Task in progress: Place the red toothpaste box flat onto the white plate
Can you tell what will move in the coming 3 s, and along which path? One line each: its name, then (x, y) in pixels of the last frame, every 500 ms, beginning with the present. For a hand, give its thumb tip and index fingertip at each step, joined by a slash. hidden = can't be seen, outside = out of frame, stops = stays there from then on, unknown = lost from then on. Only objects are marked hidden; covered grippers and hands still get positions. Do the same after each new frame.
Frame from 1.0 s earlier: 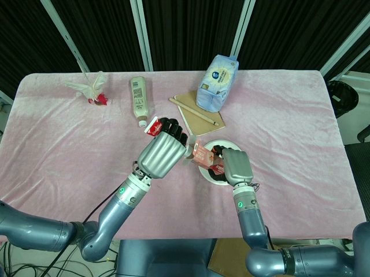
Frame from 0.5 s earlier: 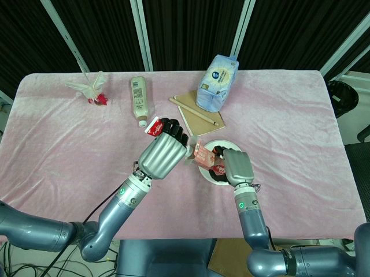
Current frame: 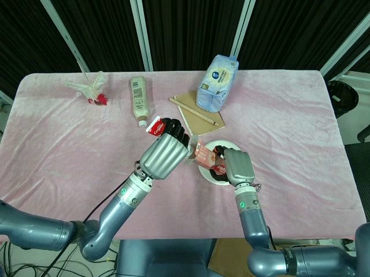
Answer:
red toothpaste box: (214, 162) (213, 162) (214, 161) (216, 161) (223, 160) (229, 164) (220, 164)
red toothpaste tube: (171, 136) (176, 139) (186, 142) hidden hidden hidden hidden
left robot hand: (179, 144)/(184, 143) (184, 147)/(188, 145) (192, 150)/(198, 149) (199, 152)/(209, 141) (178, 157)/(192, 135) (123, 171)/(133, 141) (91, 177)/(96, 142)
right robot hand: (210, 169)/(214, 151) (208, 170)/(212, 151) (207, 167)/(212, 148) (206, 165)/(214, 146) (215, 166)/(222, 148) (226, 170)/(232, 153) (221, 175)/(226, 145)

